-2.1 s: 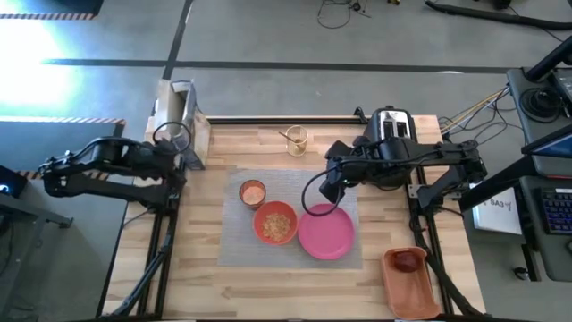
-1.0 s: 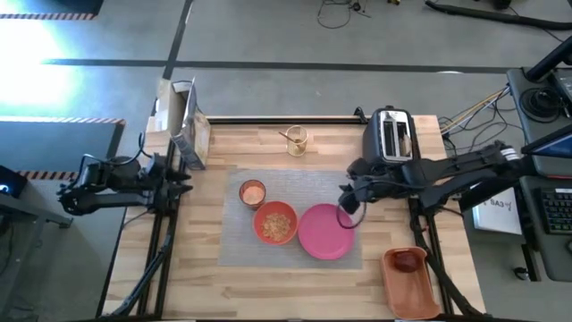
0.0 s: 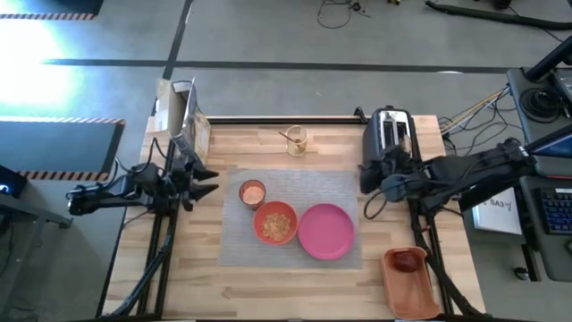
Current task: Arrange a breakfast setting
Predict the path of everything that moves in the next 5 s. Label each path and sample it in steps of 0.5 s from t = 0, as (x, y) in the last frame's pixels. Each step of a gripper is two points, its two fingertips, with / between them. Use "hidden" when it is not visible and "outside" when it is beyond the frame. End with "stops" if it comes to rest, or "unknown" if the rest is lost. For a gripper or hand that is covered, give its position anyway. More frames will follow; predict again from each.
robot's right gripper: (356, 167)/(365, 162) (389, 156)/(400, 155) (395, 155)/(406, 156) (406, 145)/(418, 146) (406, 145)/(418, 145) (402, 148)/(413, 148) (403, 147)/(408, 147) (403, 146)/(408, 146) (403, 140)/(405, 140) (396, 145)/(405, 144) (395, 146)/(401, 146)

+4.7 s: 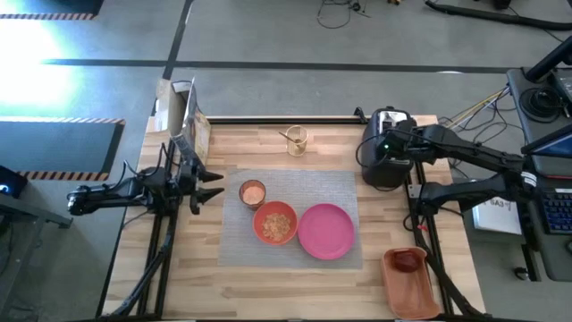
robot's right gripper: (394, 147)/(403, 146) (396, 145)/(401, 144) (398, 145)/(403, 144) (399, 145)/(402, 144) (400, 145)/(401, 144) (400, 135)/(402, 135) (403, 120)/(404, 120) (370, 148)/(371, 148) (343, 184)/(343, 183) (328, 221)/(329, 220) (323, 230)/(324, 230)

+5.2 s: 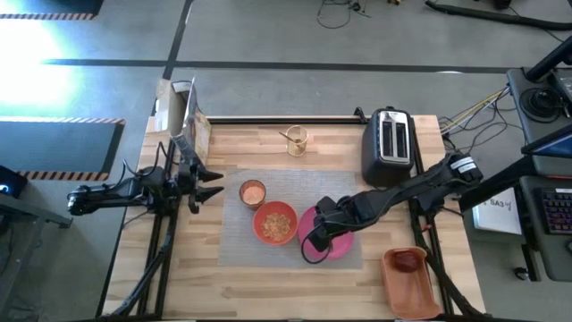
robot's right gripper: (323, 230)/(324, 230) (324, 230)/(325, 229) (325, 228)/(326, 228) (324, 227)/(326, 226) (325, 227)/(332, 222) (338, 226)/(347, 221) (372, 257)/(383, 254) (386, 269)/(396, 262) (400, 277)/(415, 269) (404, 269)/(416, 255) (405, 266)/(414, 252)

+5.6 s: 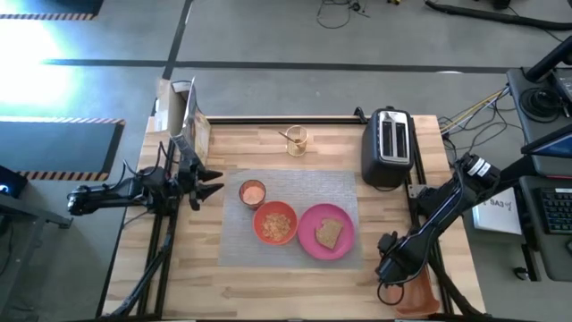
dark red apple: hidden hidden (390, 259) (339, 216) (326, 205) (313, 195) (300, 184) (300, 186) (299, 188) stops
robot's right gripper: (405, 263)/(412, 252) (406, 274)/(411, 263) (399, 277)/(405, 267) (339, 225)/(346, 213) (312, 193)/(323, 187) (301, 186)/(312, 182) (298, 189)/(308, 184) (297, 199)/(305, 192) (299, 194)/(307, 187) stops

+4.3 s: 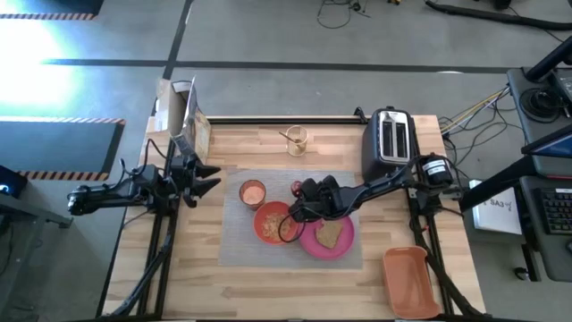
robot's left gripper: (221, 170)/(221, 179) (222, 170)/(222, 179) (222, 170)/(222, 180) (222, 174)/(221, 184) (220, 180)/(217, 192) (221, 180)/(218, 192) (221, 179)/(218, 192) (220, 178)/(217, 191) (220, 178)/(217, 191) (220, 176)/(217, 189) (219, 167)/(219, 179)
robot's right gripper: (299, 194)/(308, 187) (297, 196)/(310, 186) (298, 190)/(308, 177) (293, 179)/(304, 165) (283, 150)/(293, 141) (286, 143)/(292, 131) (284, 142)/(287, 130) (284, 145)/(286, 135) (284, 141)/(286, 134) (285, 138)/(286, 134) (287, 136)/(287, 136)

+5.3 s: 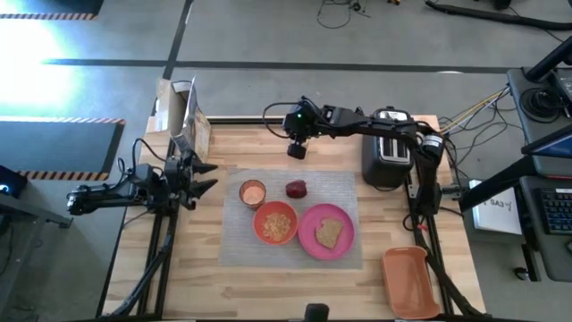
gold spoon: hidden (282, 131) (260, 152) (257, 171) (260, 191) (263, 199) (263, 196) stops
robot's left gripper: (219, 167)/(218, 179) (217, 166)/(219, 179) (222, 164)/(225, 178) (227, 175)/(226, 190) (238, 192)/(233, 206) (257, 194)/(252, 208) (273, 192)/(268, 206) (273, 188)/(269, 202) (272, 194)/(270, 200) (271, 199)/(271, 199) (270, 199)/(270, 200)
robot's right gripper: (288, 134)/(288, 133) (279, 124)/(279, 123) (262, 146)/(262, 146) (260, 169)/(260, 169) (270, 187)/(270, 187) (272, 200)/(272, 200) (272, 199)/(272, 199) (273, 197)/(272, 197) (272, 196)/(272, 196) (271, 194)/(271, 194) (274, 195)/(268, 187)

